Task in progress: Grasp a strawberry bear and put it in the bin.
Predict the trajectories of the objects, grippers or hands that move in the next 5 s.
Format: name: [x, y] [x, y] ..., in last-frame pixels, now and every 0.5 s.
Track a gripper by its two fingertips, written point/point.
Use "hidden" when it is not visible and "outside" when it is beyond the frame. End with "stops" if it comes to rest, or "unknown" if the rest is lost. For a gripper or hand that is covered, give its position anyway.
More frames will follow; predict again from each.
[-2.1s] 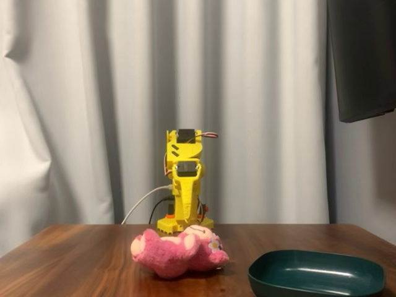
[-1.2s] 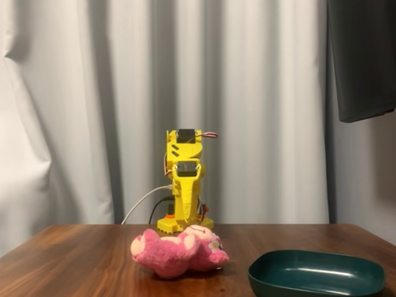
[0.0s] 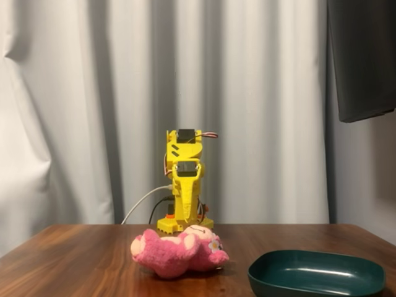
yellow robot gripper: [187, 222]/[187, 220] [187, 222]/[187, 220] [187, 222]/[187, 220] [187, 222]/[187, 220] [187, 219]/[187, 217] [186, 206]/[186, 205] [184, 191]/[184, 189] [184, 210]/[184, 209] [187, 227]/[187, 225] [181, 242]/[183, 237] [174, 257]/[178, 249]

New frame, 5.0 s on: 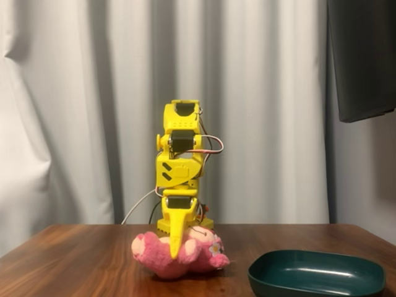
pink plush bear: [180, 254] [183, 251] [189, 244] [203, 155] [246, 135] [267, 161] [288, 187] [306, 207] [321, 224] [336, 240] [308, 264]
yellow robot gripper: [174, 257]/[178, 249] [186, 264]/[187, 253] [189, 261]/[189, 252] [202, 173]/[200, 168] [253, 144]/[244, 147] [276, 172]/[267, 173] [299, 199]/[289, 199] [312, 204]/[300, 209] [318, 194]/[303, 208] [324, 183]/[306, 208] [308, 187]/[303, 197]

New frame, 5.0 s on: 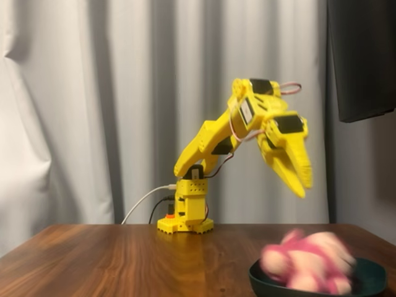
pink plush bear: [308, 264] [296, 264] stops
yellow robot gripper: [308, 187]/[303, 197] [243, 143]/[242, 145] [202, 97]/[202, 99] [183, 144]/[183, 146] [180, 178]/[181, 180] [182, 210]/[183, 210] [182, 213]/[183, 213] [182, 216]/[183, 216] stops

